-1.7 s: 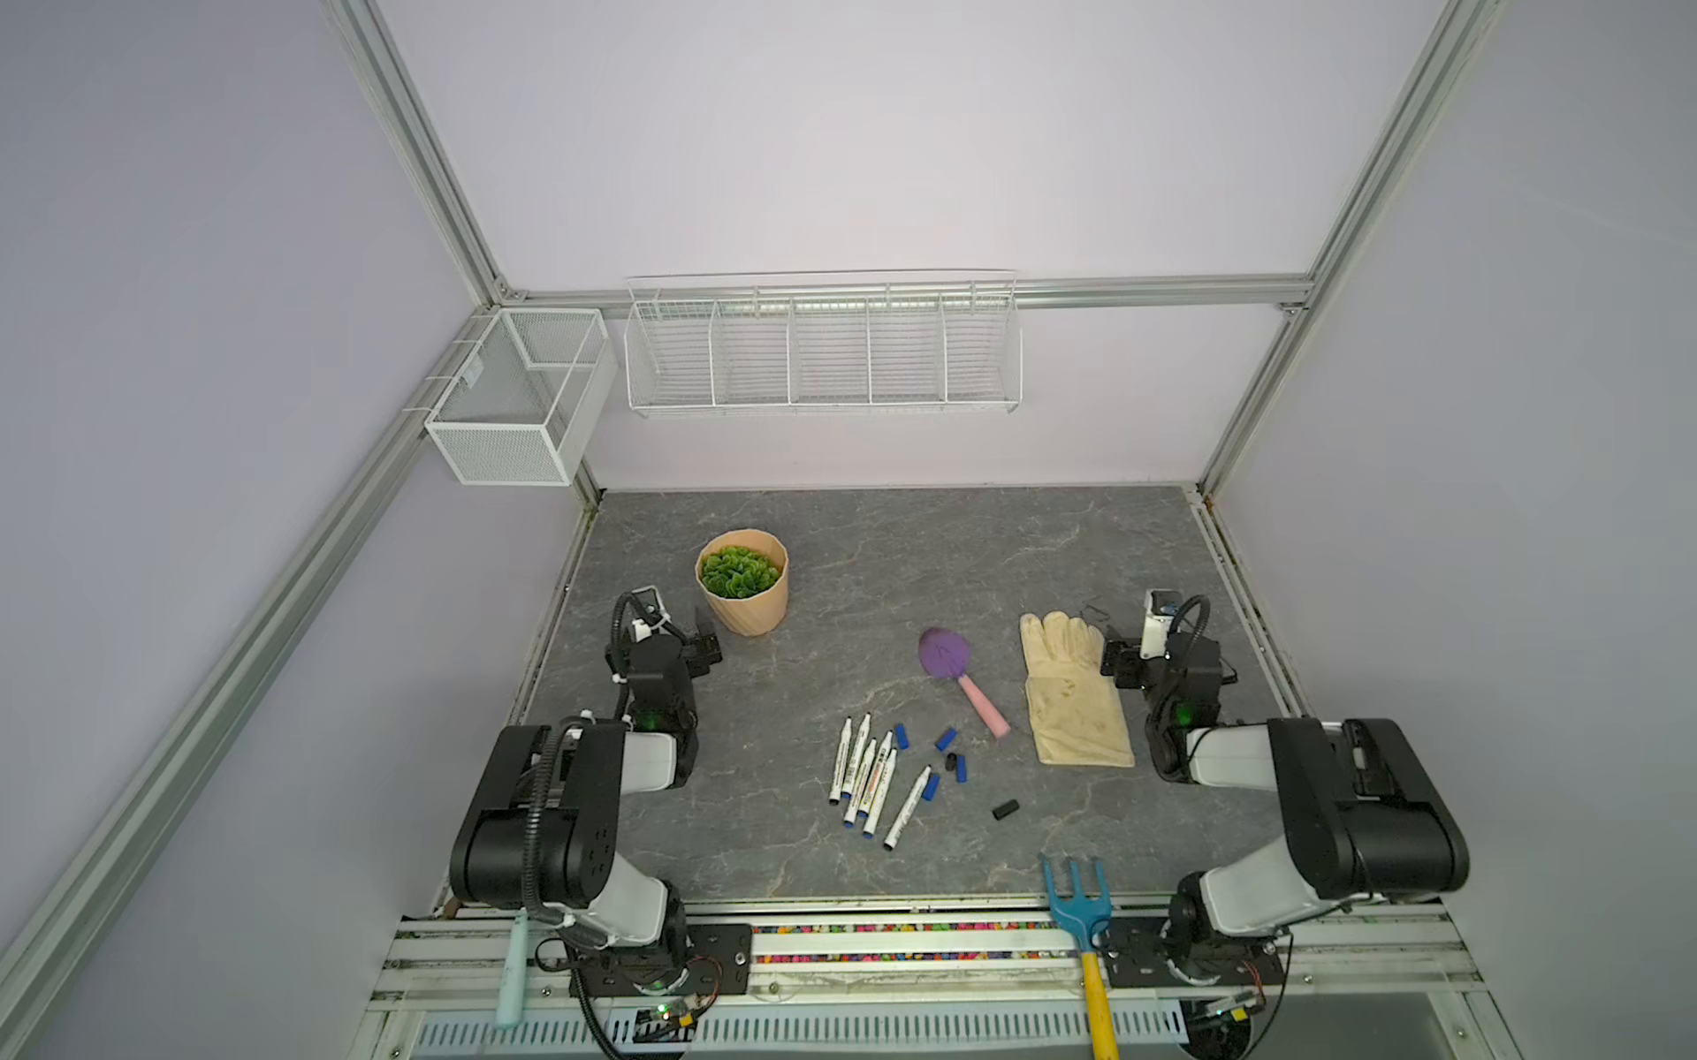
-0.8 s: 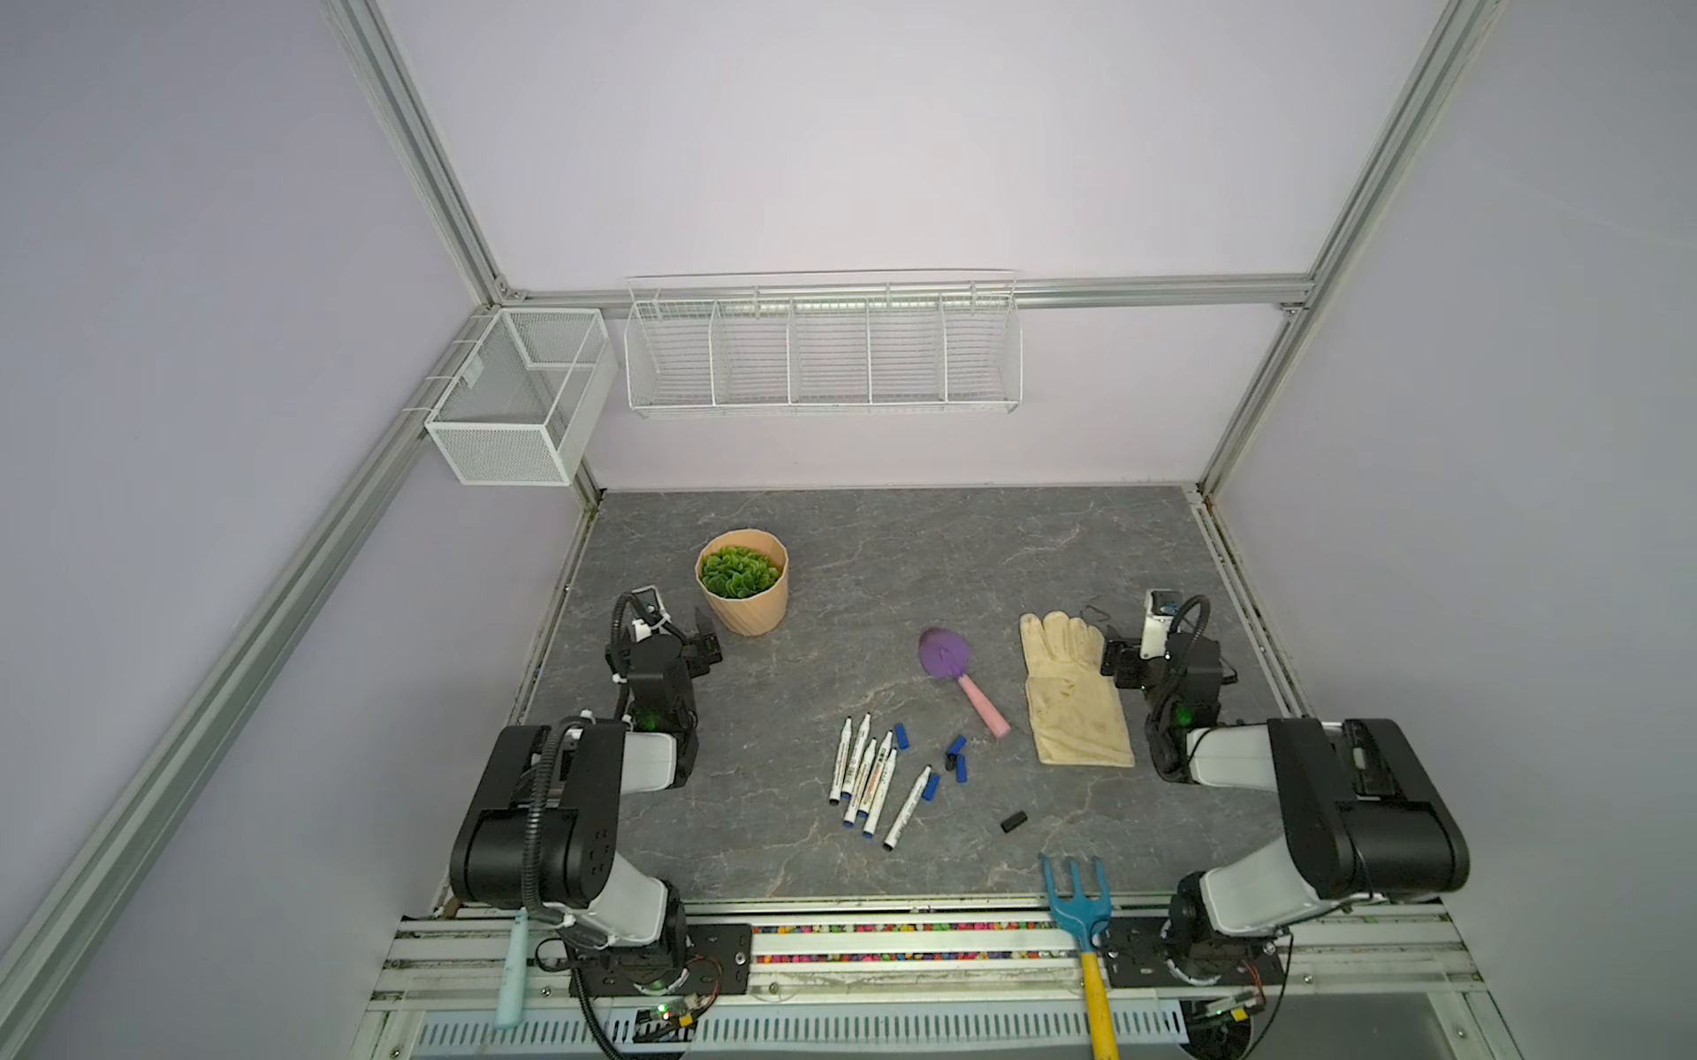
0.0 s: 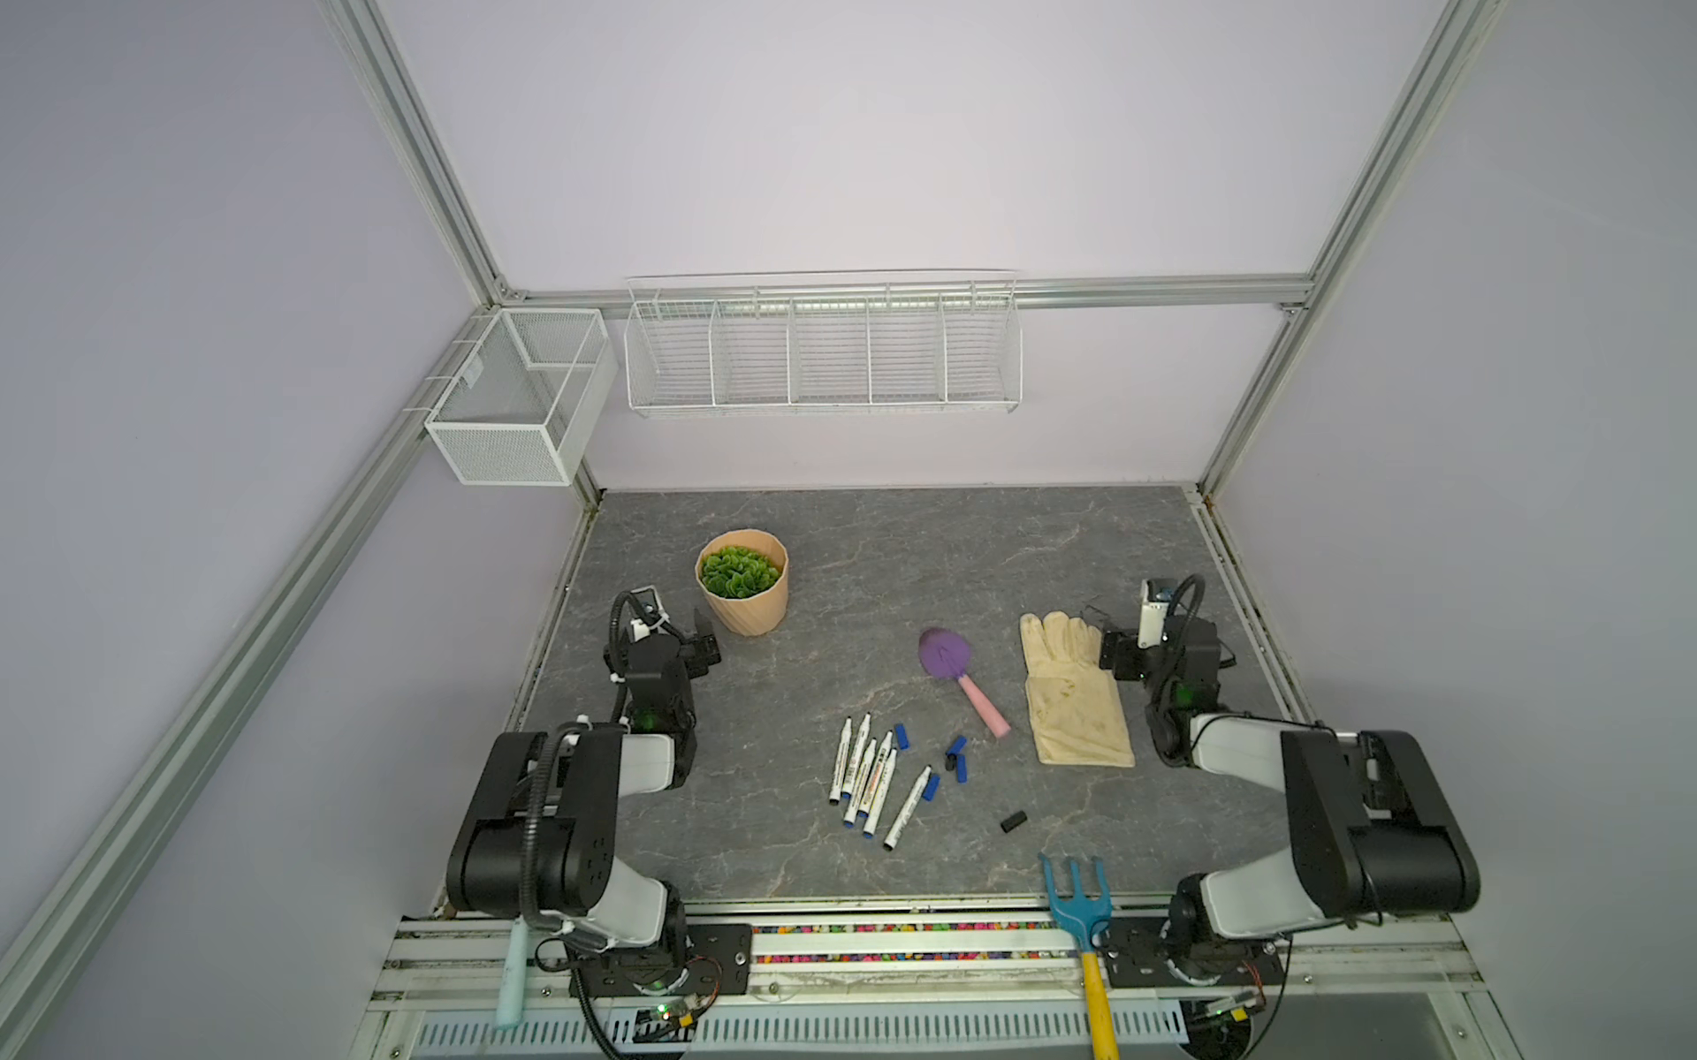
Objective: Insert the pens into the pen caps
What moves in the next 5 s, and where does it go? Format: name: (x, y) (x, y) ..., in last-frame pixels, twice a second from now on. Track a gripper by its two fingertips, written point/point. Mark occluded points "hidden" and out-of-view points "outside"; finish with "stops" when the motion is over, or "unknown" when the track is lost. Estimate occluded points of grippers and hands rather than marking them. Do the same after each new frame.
white marker pen: (841, 758) (841, 758) (841, 758) (841, 758) (841, 758) (841, 758) hidden hidden hidden (853, 699) (856, 696)
robot's left gripper: (630, 631)/(696, 615) (683, 629)/(755, 611) (772, 712)/(843, 709) (788, 743)/(849, 739) (797, 755)/(839, 750) (806, 760)/(839, 757) (810, 768)/(836, 766) (810, 777)/(817, 776) (841, 741)/(847, 740) (853, 717)/(858, 718) (859, 716)/(864, 717)
robot's right gripper: (1107, 624)/(1164, 625) (1037, 567)/(1097, 569) (942, 661)/(998, 648) (941, 672)/(996, 660) (940, 673)/(995, 662) (939, 676)/(995, 665) (939, 678)/(994, 666) (942, 673)/(998, 664) (910, 685)/(961, 666) (846, 709)/(882, 678) (846, 695)/(858, 686)

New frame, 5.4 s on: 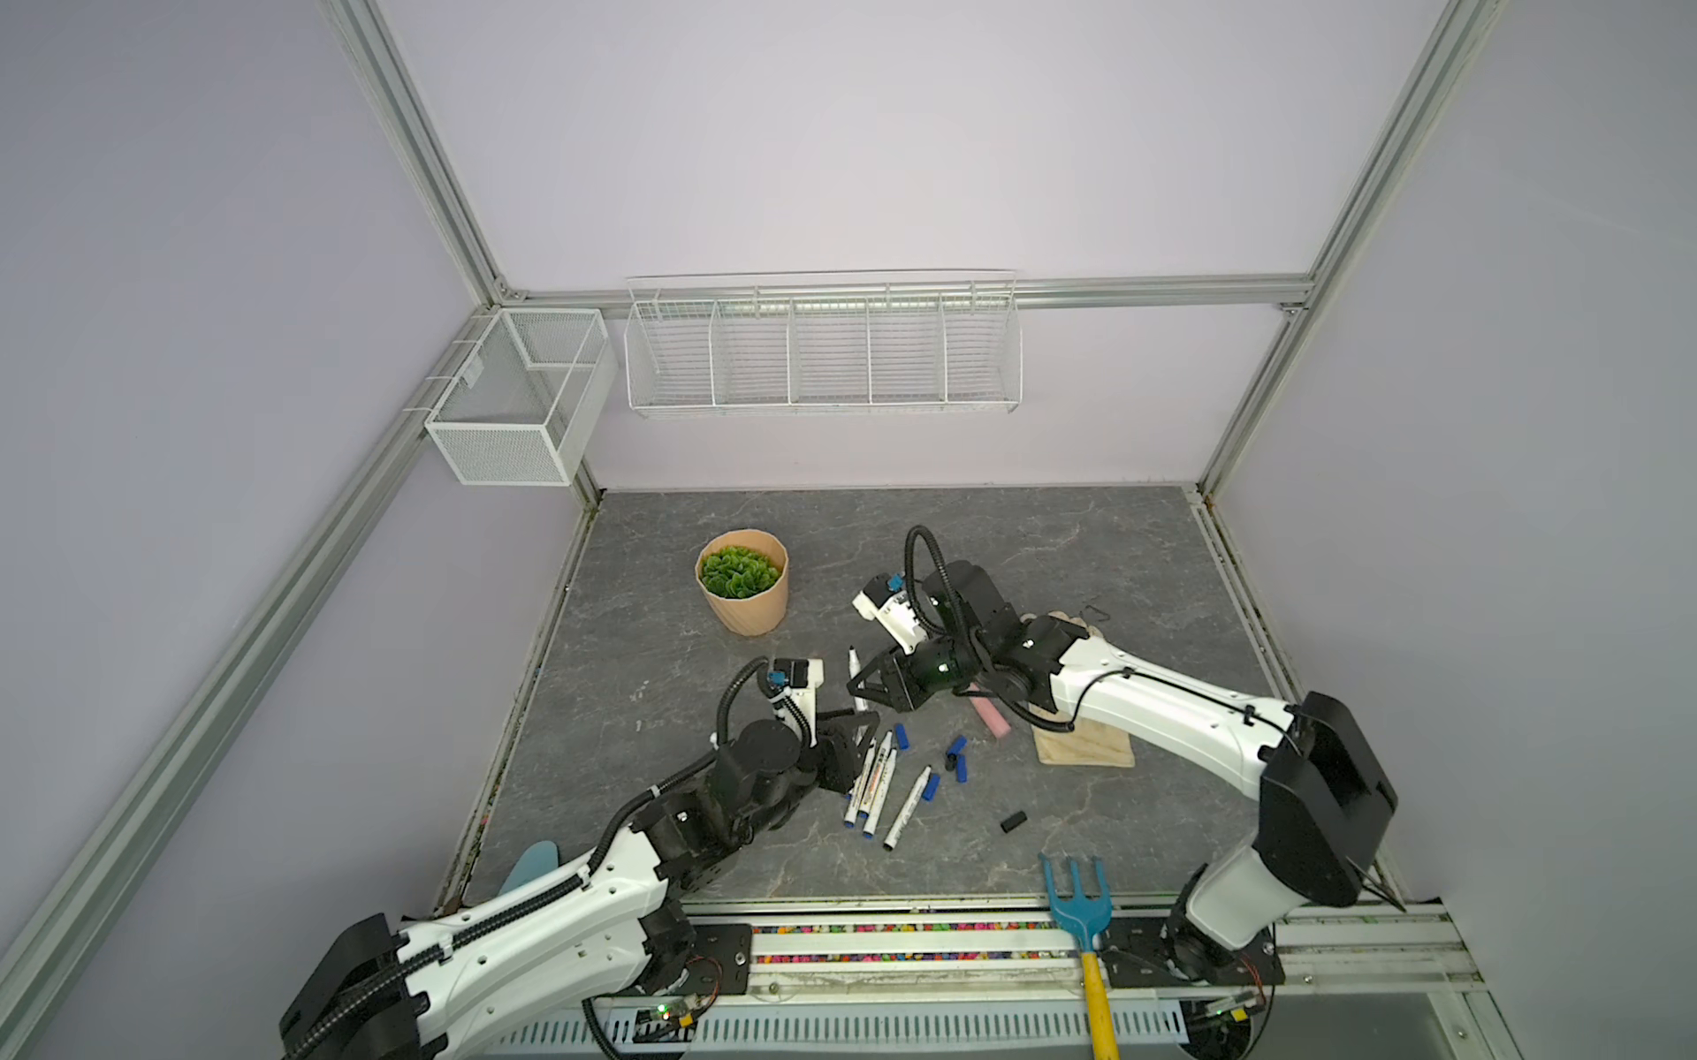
white marker pen: (856, 694) (865, 689) (866, 687) (856, 702) (851, 717) (855, 722) (856, 724) (858, 728) (863, 740) (872, 758) (881, 769)
black pen cap: (949, 763) (949, 763) (949, 763) (949, 763) hidden hidden hidden hidden (921, 712) (913, 721) (904, 724)
robot's left gripper: (853, 714)/(876, 717) (860, 719)/(887, 723) (881, 700)/(887, 701) (865, 714)/(872, 715) (858, 742)/(865, 742) (862, 745)/(869, 746) (863, 747)/(870, 747) (865, 751)/(872, 752) (865, 755)/(872, 758) (871, 774)/(878, 778) (882, 783)/(889, 788)
robot's right gripper: (850, 688)/(855, 684) (856, 683)/(861, 680) (859, 682)/(863, 679) (905, 685)/(933, 671) (947, 764)/(975, 742) (946, 762)/(963, 747) (946, 764)/(959, 752) (943, 757)/(949, 752) (921, 713)/(925, 709) stops

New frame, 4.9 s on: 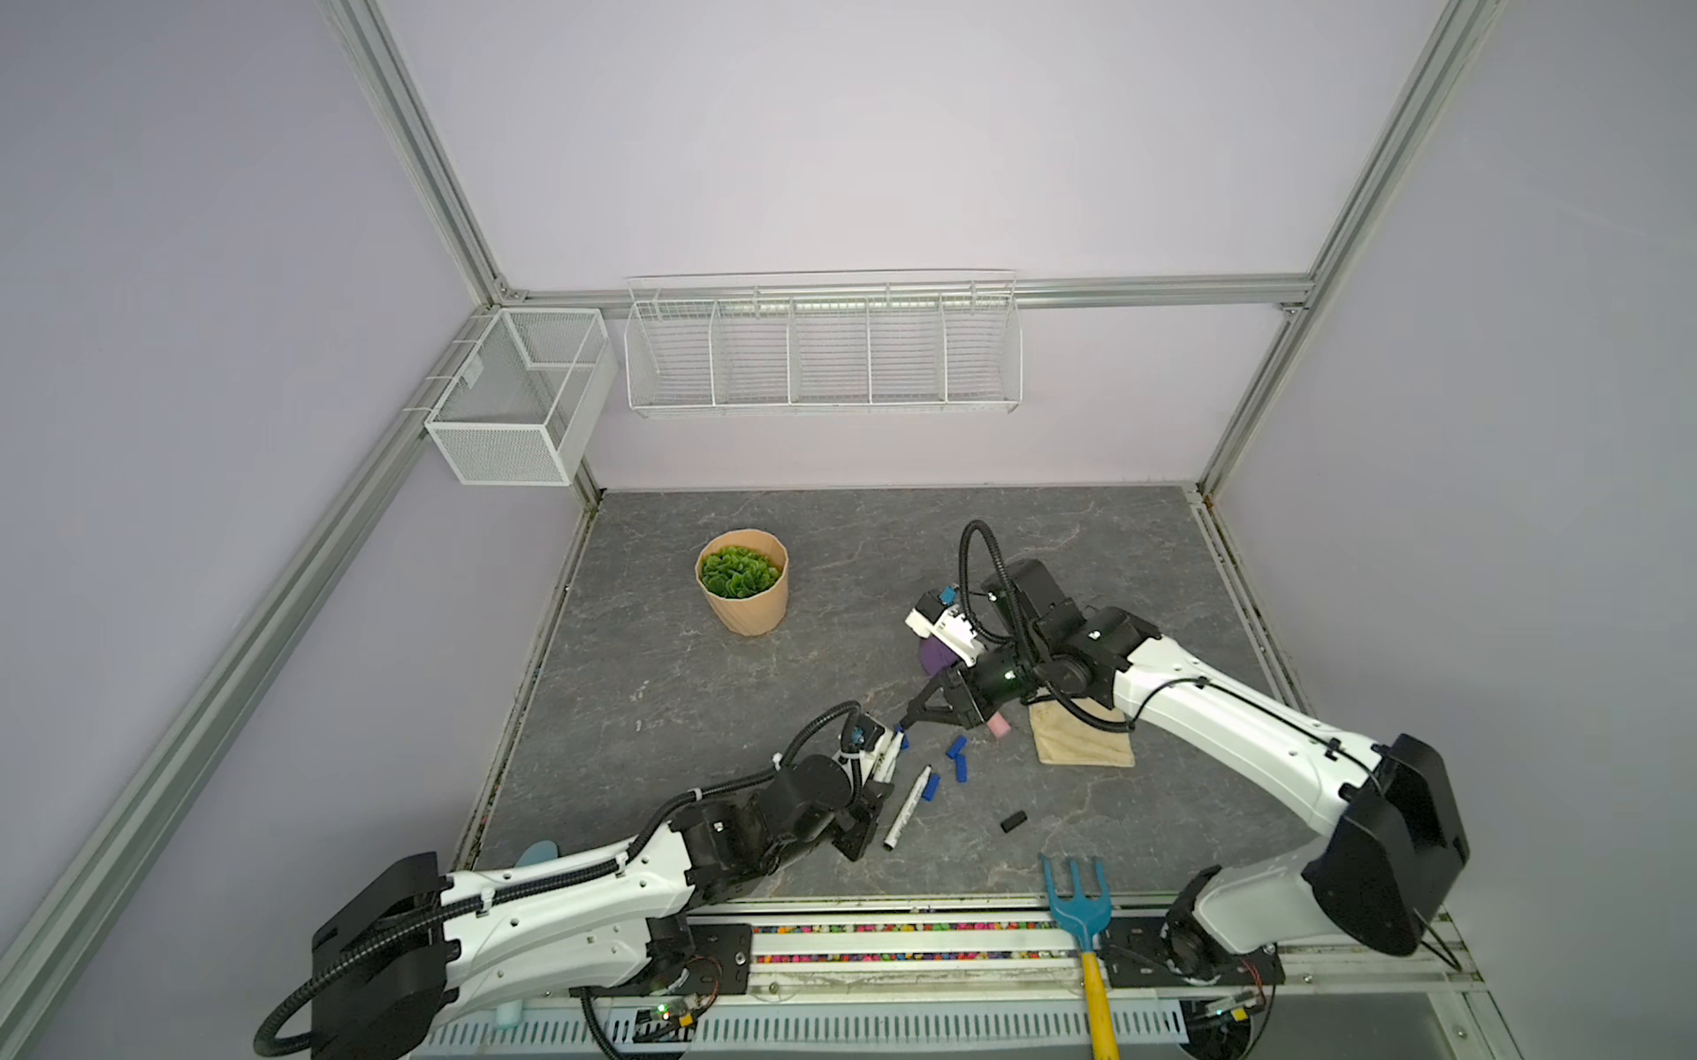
white marker pen: (880, 768) (883, 771) (883, 776) (878, 785) (882, 783) (890, 768) (909, 748) (941, 732) (987, 716) (1033, 699) (1028, 690)
black pen cap: (904, 723) (904, 726) (909, 731) (905, 747) (907, 744) (908, 730) (916, 709) (933, 700) hidden hidden hidden
robot's left gripper: (882, 783)/(888, 788) (883, 783)/(890, 789) (882, 789)/(888, 795) (882, 794)/(888, 800) (886, 786)/(893, 792) (892, 767)/(899, 773) (924, 732)/(931, 737) (945, 727)/(952, 731) (938, 715)/(958, 725) (863, 717)/(914, 728) (840, 737)/(892, 746)
robot's right gripper: (911, 713)/(914, 710) (910, 715)/(914, 713) (910, 725)/(913, 722) (908, 745)/(911, 743) (906, 748)/(910, 745) (907, 733)/(910, 730) (900, 708)/(916, 697) (913, 700)/(928, 690) (924, 689)/(929, 686) (1027, 669)/(1034, 670) (1023, 665)/(1035, 666)

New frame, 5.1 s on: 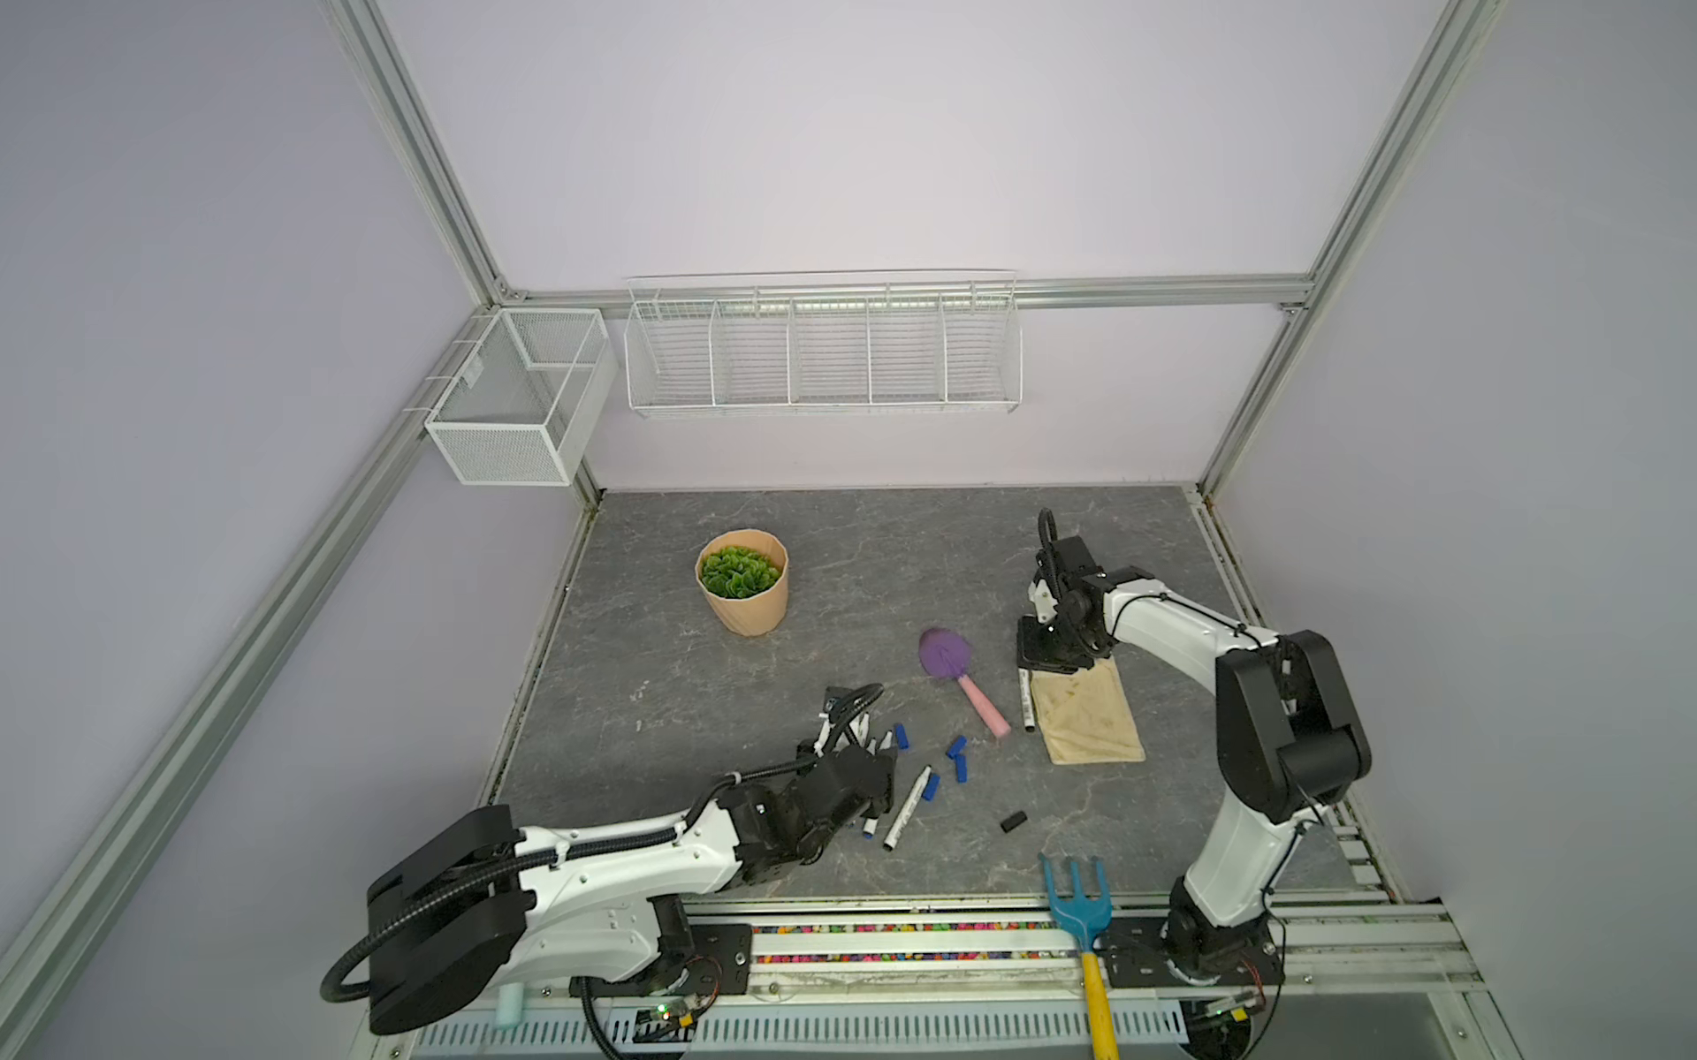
white marker pen: (907, 808) (907, 808) (907, 808) hidden hidden (930, 717) (923, 709) (928, 717) (928, 723) (930, 718) (900, 714)
robot's left gripper: (841, 744)/(894, 753) (872, 763)/(920, 780) (894, 797)/(927, 815) (901, 814)/(917, 824) (908, 815)/(915, 819) (924, 728)/(931, 730) (922, 719)/(929, 721) (924, 717)/(935, 722) (918, 727)/(941, 736) (934, 719)/(941, 722) (898, 724)/(905, 727)
robot's right gripper: (1020, 663)/(1037, 665) (1012, 662)/(1038, 663) (1015, 676)/(1040, 679) (1018, 680)/(1043, 683) (1019, 678)/(1043, 681) (948, 715)/(969, 707) (926, 697)/(942, 687) (916, 693)/(921, 691) (919, 690)/(923, 688) (919, 690)/(923, 688) (960, 722)/(984, 713)

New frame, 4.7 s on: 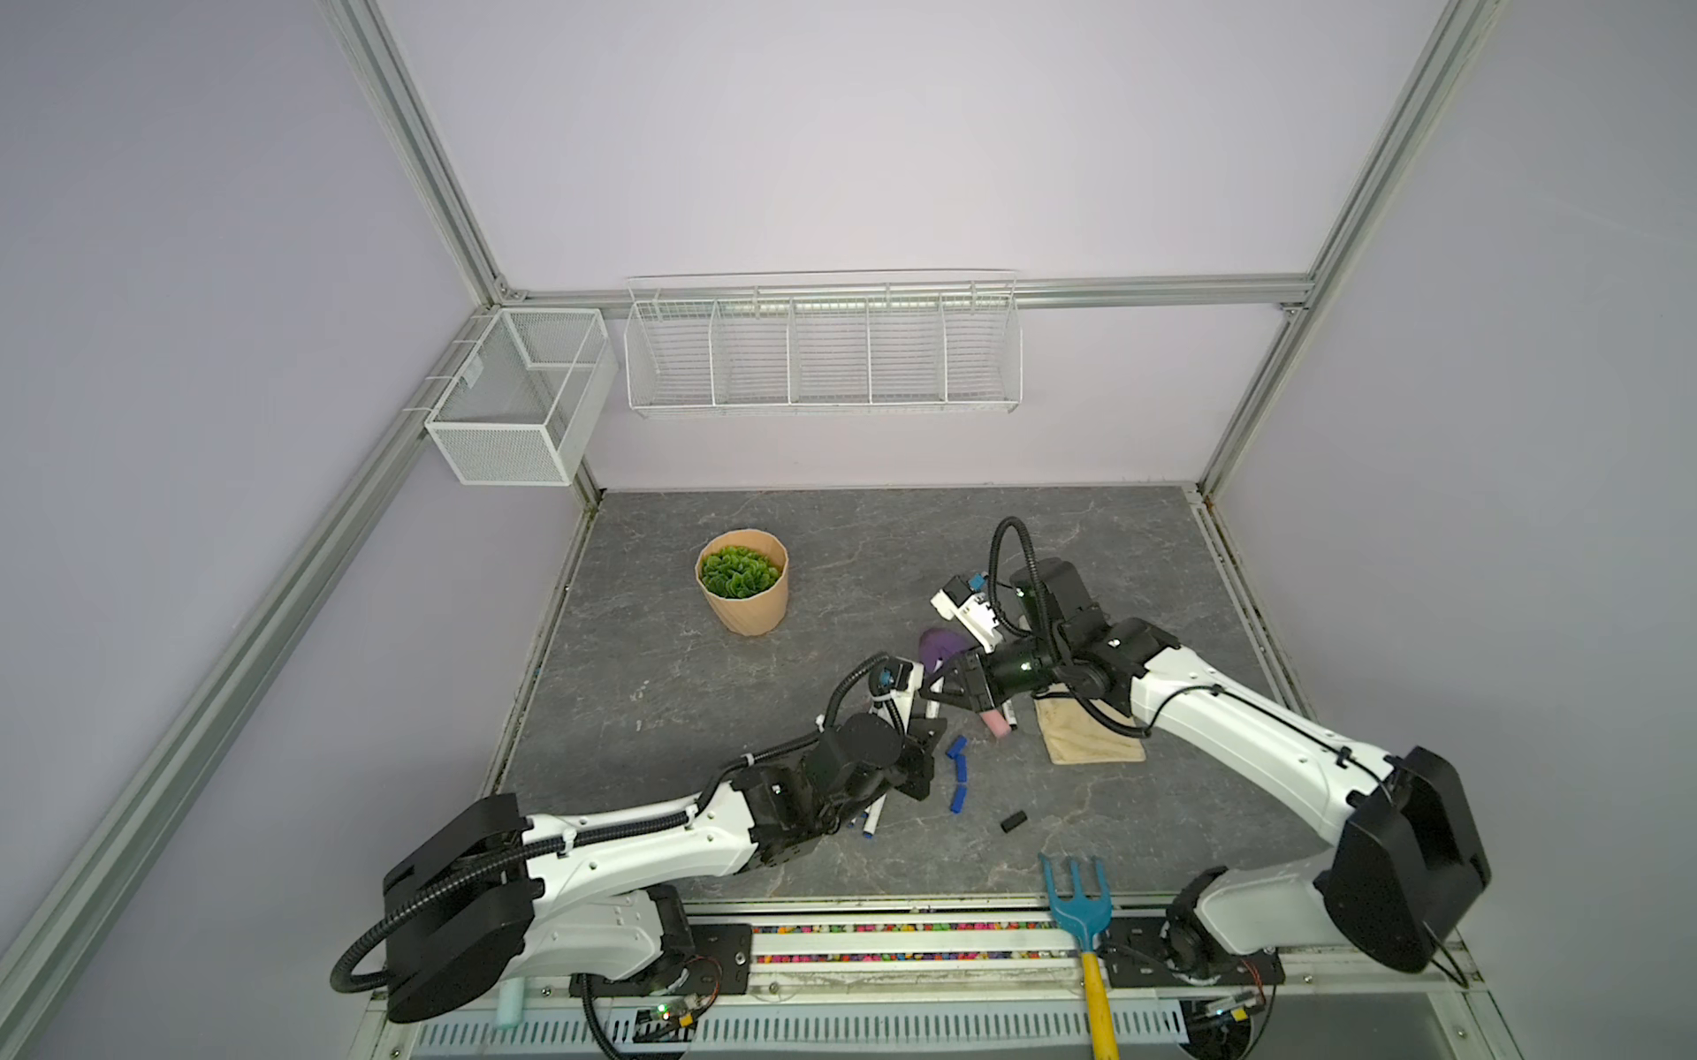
white marker pen: (931, 715) (880, 713) (880, 715) (866, 720) (864, 723) (870, 727) (904, 741) (922, 742) stops
black pen cap: (1013, 821) (1013, 821) hidden (1002, 819) (1000, 819) (1002, 809) (978, 701) (941, 669) (937, 676) (936, 685) (938, 692)
robot's left gripper: (933, 720)/(941, 723) (882, 731)/(890, 734) (883, 734)/(891, 737) (867, 738)/(874, 740) (867, 743)/(874, 745) (870, 746)/(878, 749) (904, 761)/(911, 764) (922, 761)/(929, 765) (923, 753)/(930, 757) stops
robot's right gripper: (921, 691)/(926, 689) (993, 779)/(1024, 771) (1010, 848)/(1046, 840) (983, 830)/(1016, 825) (994, 816)/(1015, 811) (1002, 809)/(1010, 807) (977, 689)/(983, 689) (938, 657)/(942, 656) (935, 664)/(939, 663) (935, 678)/(938, 676) (936, 685)/(940, 683)

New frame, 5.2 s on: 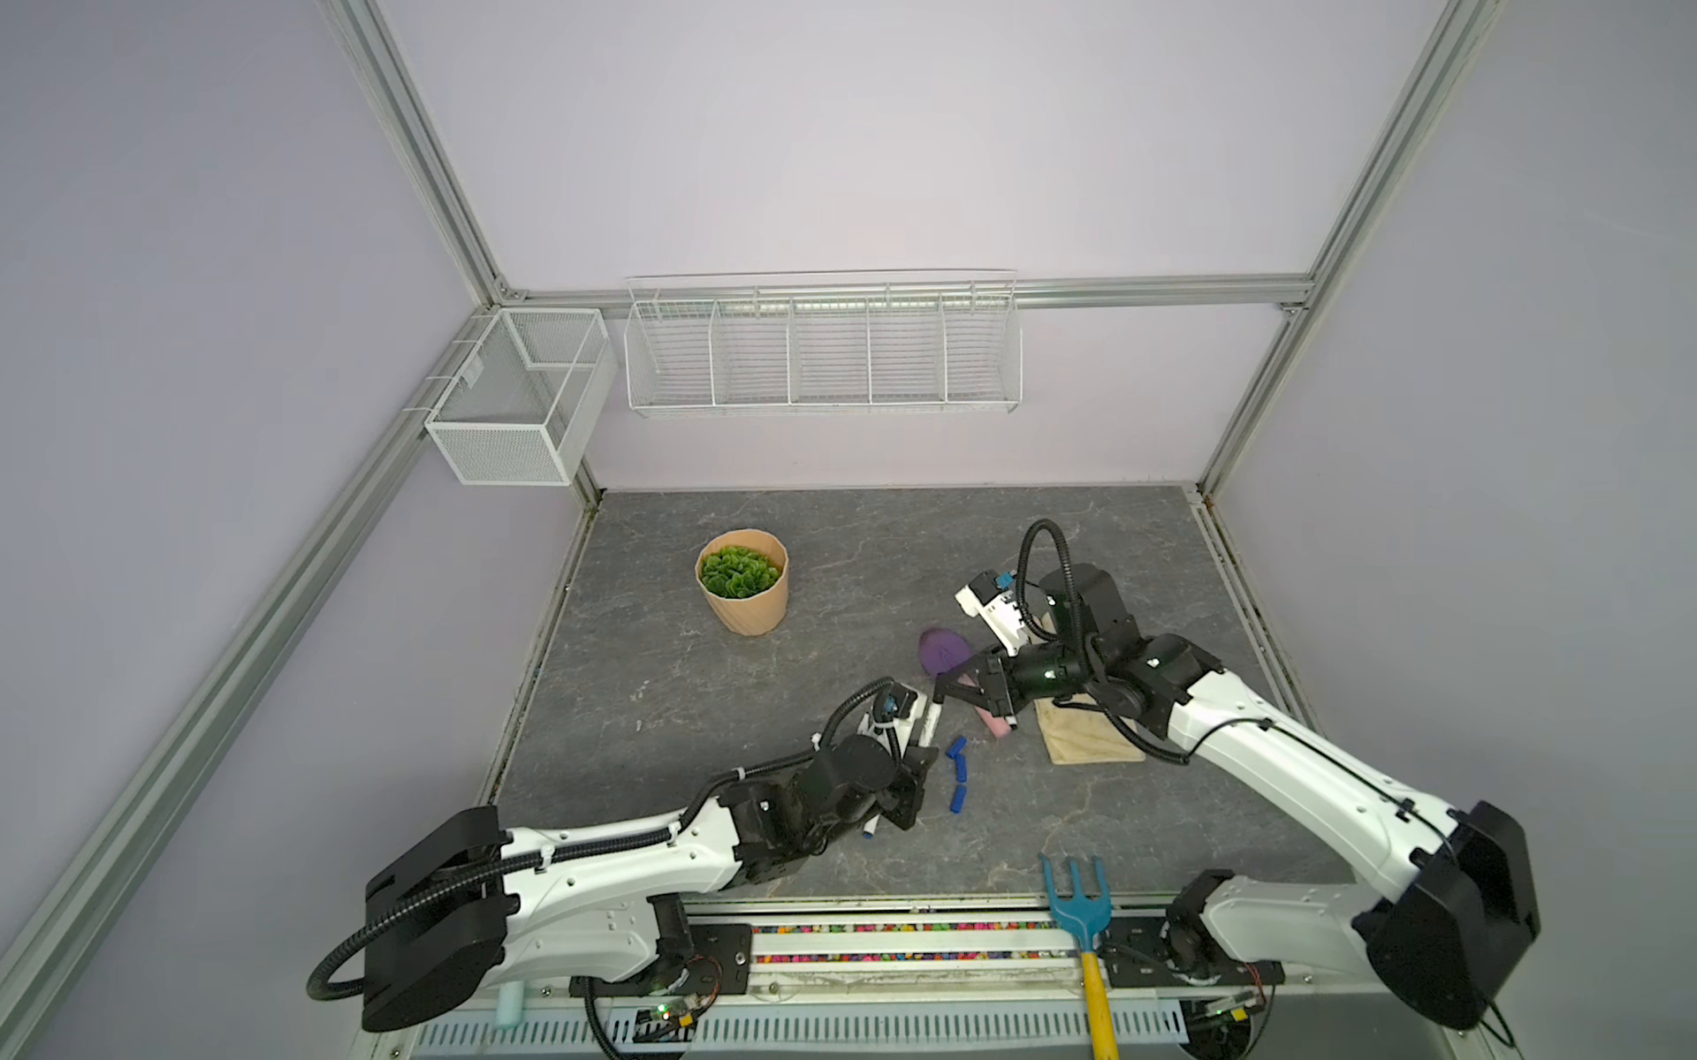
white marker pen: (925, 739) (925, 745) (923, 746) (925, 740) (940, 747) (941, 742) (935, 747) (927, 747) (936, 722) (944, 700) (944, 694)
black pen cap: (939, 694) (941, 702) (942, 705) (944, 705) (956, 707) (952, 703) (949, 708) (944, 707) (947, 682) (953, 660) (955, 655)
robot's left gripper: (925, 745)/(933, 749) (926, 750)/(932, 755) (923, 750)/(929, 756) (931, 740)/(937, 746) (950, 746)/(957, 752) (950, 743)/(957, 749) (942, 748)/(949, 754) (927, 748)/(933, 753) (939, 727)/(946, 731) (952, 718)/(958, 723) (942, 700)/(949, 702)

